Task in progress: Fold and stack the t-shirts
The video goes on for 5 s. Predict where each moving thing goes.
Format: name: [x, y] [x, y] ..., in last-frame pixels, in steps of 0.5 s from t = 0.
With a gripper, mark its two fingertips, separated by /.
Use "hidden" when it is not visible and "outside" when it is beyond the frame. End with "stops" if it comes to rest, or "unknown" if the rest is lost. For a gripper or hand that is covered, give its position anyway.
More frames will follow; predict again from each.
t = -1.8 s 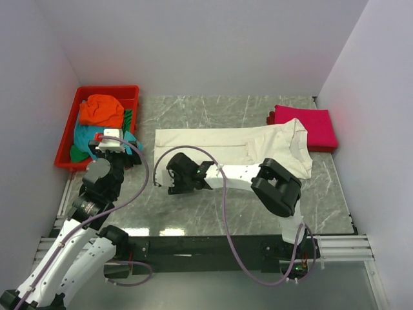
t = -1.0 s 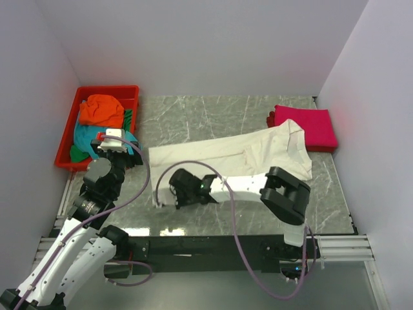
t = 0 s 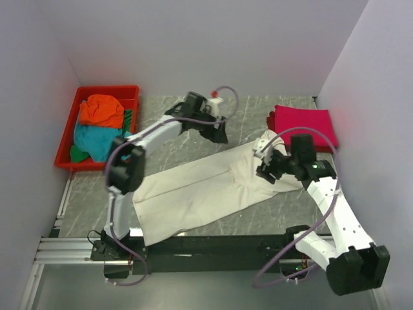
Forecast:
cream t-shirt: [212, 186] [212, 186] [212, 186] [191, 176] [181, 171] [180, 170] [180, 170] [194, 163] [205, 159] stops
robot's left gripper: [218, 137]/[228, 143] [231, 149]/[240, 156] [233, 149]/[237, 154] [218, 148]/[218, 148] [179, 126]/[189, 126] [126, 92]/[151, 93] [125, 136]/[149, 139] [131, 138]/[154, 143] [139, 143]/[160, 148] [137, 152]/[156, 149] [146, 178]/[160, 170]
robot's right gripper: [256, 174]/[261, 160] [267, 171]/[274, 160] [267, 171]/[275, 160] [267, 171]/[274, 161] [259, 172]/[266, 163] [230, 148]/[240, 148] [230, 145]/[231, 146] [248, 124]/[250, 124] [235, 159]/[242, 148] [199, 229]/[195, 212] [199, 225]/[198, 215]

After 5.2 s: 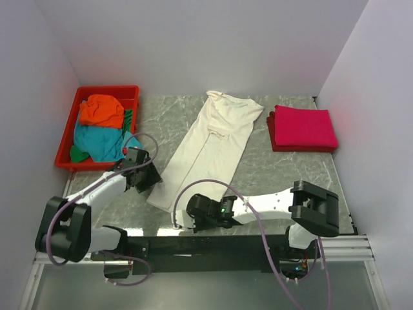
cream t-shirt: [205, 159] [212, 163] [220, 167] [220, 168] [217, 170] [214, 171] stops
robot's left gripper: [151, 187]/[162, 180] [168, 174]/[180, 169] [190, 133]/[200, 130] [199, 135]/[199, 135] [181, 141]/[183, 141] [161, 106]/[179, 111] [198, 199]/[196, 223] [200, 223]/[193, 244] [198, 231]/[195, 239] [197, 229]/[196, 232] [197, 223]/[197, 223]
robot's right gripper: [202, 221]/[202, 220] [245, 233]/[241, 229] [254, 178]/[257, 170] [262, 168]/[266, 161] [260, 170]/[264, 164] [253, 202]/[252, 182] [246, 233]/[237, 216] [248, 232]/[241, 217] [248, 234]/[240, 220] [251, 235]/[243, 222] [245, 228]/[245, 228]

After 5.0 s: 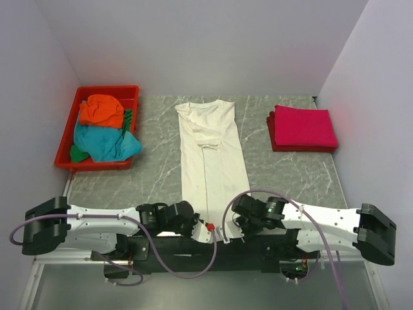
cream t-shirt: [213, 172] [213, 172] [212, 171] [212, 170] [212, 168] [212, 167] [212, 159] [212, 151] [212, 146] stops
robot's left gripper: [197, 223]/[197, 223] [199, 219]/[196, 233] [199, 227]/[195, 241] [205, 224]/[200, 243] [208, 223]/[204, 243] [204, 227]/[202, 240] [205, 226]/[205, 226] [199, 174]/[199, 174] [196, 149]/[196, 149] [187, 129]/[197, 147] [197, 159]/[197, 182]
robot's right gripper: [245, 228]/[245, 228] [245, 226]/[245, 226] [244, 221]/[244, 221] [244, 220]/[244, 220] [243, 216]/[243, 216] [243, 215]/[243, 215] [244, 213]/[244, 213] [240, 173]/[240, 173] [235, 143]/[235, 143] [232, 137]/[238, 126] [244, 176]/[242, 159]

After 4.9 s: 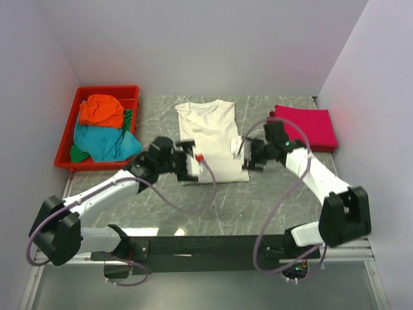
cream t-shirt: [211, 143] [211, 143] [211, 143] [210, 150] [208, 157] [205, 157] [200, 151] [197, 150] stops
robot's left gripper: [195, 147]/[197, 170] [192, 173]/[190, 192] [189, 178]/[189, 178] [197, 216]/[197, 216] [190, 188]/[190, 188] [177, 145]/[177, 145] [171, 141]/[171, 141] [146, 125]/[166, 128] [171, 141]/[178, 141] [169, 147]/[173, 146] [169, 147]/[174, 145]
robot's right gripper: [246, 166]/[246, 150] [240, 184]/[237, 168] [240, 175]/[240, 175] [248, 200]/[248, 200] [237, 167]/[237, 167] [222, 127]/[222, 127] [216, 123]/[216, 122] [213, 118]/[223, 109] [215, 130]/[225, 127] [212, 137]/[223, 137] [209, 142]/[215, 142]

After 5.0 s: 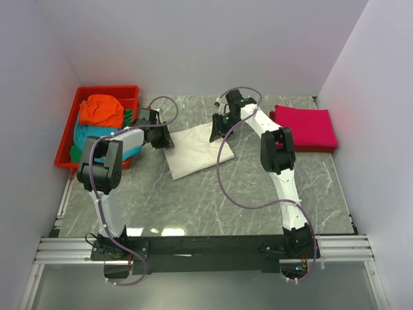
cream t-shirt: [197, 150] [217, 139] [251, 126] [269, 120] [287, 113] [297, 118] [300, 121] [304, 123] [306, 125] stops
robot's left gripper: [169, 146]/[174, 145] [141, 112]/[161, 115] [140, 145]/[159, 150] [141, 146]/[161, 151] [142, 146]/[161, 152] [142, 146]/[162, 152] [143, 147]/[162, 153] [143, 147]/[163, 153] [142, 146]/[162, 152] [142, 147]/[162, 152] [138, 143]/[159, 146]
robot's right gripper: [210, 142]/[213, 143] [231, 130]/[231, 130] [259, 114]/[259, 114] [280, 102]/[280, 102] [295, 96]/[295, 96] [308, 101]/[308, 101] [316, 106]/[316, 106] [317, 114]/[330, 109] [300, 126]/[310, 123] [281, 142]/[289, 138] [310, 127]/[318, 125]

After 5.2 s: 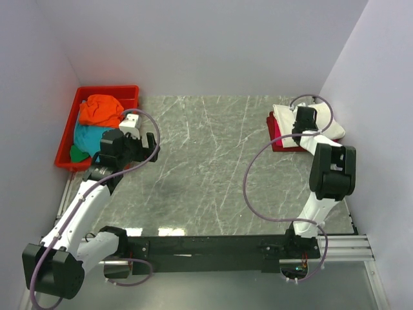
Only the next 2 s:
robot's left gripper: [138, 144]/[159, 147] [139, 145]/[160, 149] [140, 146]/[161, 149] [135, 143]/[157, 146] [115, 138]/[138, 136]
robot's right gripper: [314, 137]/[318, 136] [322, 130]/[327, 128] [331, 136]/[336, 134] [321, 126]/[329, 124] [299, 125]/[320, 124]

